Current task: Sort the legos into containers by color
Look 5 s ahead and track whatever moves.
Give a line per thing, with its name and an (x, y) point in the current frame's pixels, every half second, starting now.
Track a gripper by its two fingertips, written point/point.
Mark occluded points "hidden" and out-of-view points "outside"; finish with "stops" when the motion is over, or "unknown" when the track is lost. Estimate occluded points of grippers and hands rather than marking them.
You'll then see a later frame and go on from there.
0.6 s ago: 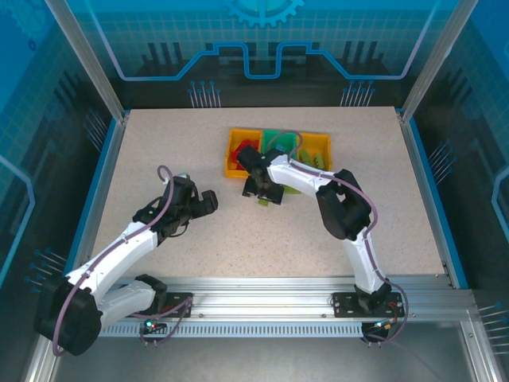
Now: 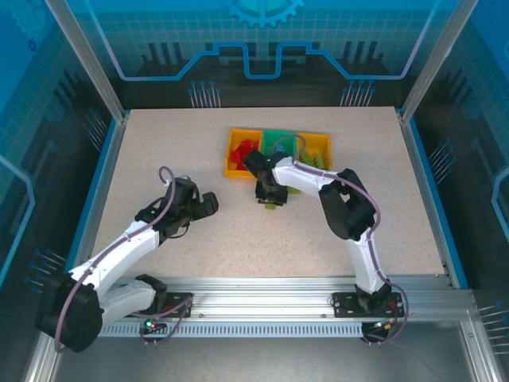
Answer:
small lime green lego brick: (270, 205) (290, 181) (310, 158) hidden hidden hidden hidden (311, 158) (311, 158) (311, 158) hidden
long lime green lego brick: (291, 189) (291, 189) (291, 189) (290, 192) (289, 195) (288, 198) (276, 214) (264, 229) (262, 231) (262, 229) (270, 214)
robot's left gripper: (184, 209)/(211, 201) (198, 220)/(223, 212) (245, 205)/(271, 202) (282, 186)/(308, 186) (274, 190)/(299, 192) (283, 189)/(293, 191) (275, 194)/(291, 196) (241, 214)/(267, 214) (249, 240)/(274, 234) (255, 236)/(263, 234) (285, 180)/(293, 179)
robot's right gripper: (268, 202)/(275, 203) (309, 151)/(316, 154) (310, 148)/(327, 155) (323, 148)/(345, 158) (336, 159)/(356, 170) (343, 163)/(364, 175) (344, 165)/(365, 177) (343, 171)/(364, 183) (339, 174)/(360, 186) (342, 178)/(363, 191) (344, 190)/(365, 203)

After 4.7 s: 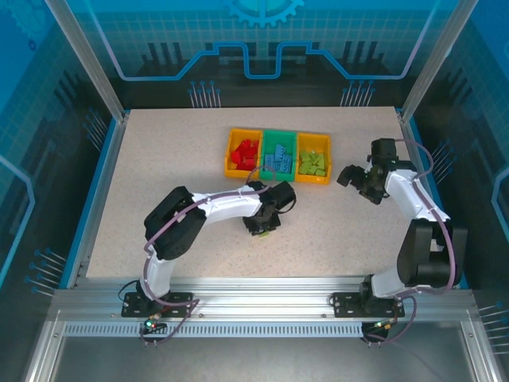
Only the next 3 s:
long lime green lego brick: (262, 228) (276, 204) (291, 180) (305, 156) stops
robot's left gripper: (257, 230)/(265, 228) (298, 160)/(305, 159) (305, 154)/(312, 154) (289, 158)/(313, 159) (188, 174)/(218, 177) (159, 185)/(187, 183) (162, 179)/(189, 178)
robot's right gripper: (343, 182)/(364, 195) (344, 196)/(365, 208) (344, 204)/(365, 216) (344, 199)/(369, 209) (338, 189)/(365, 189) (331, 180)/(358, 178) (331, 180)/(358, 178)

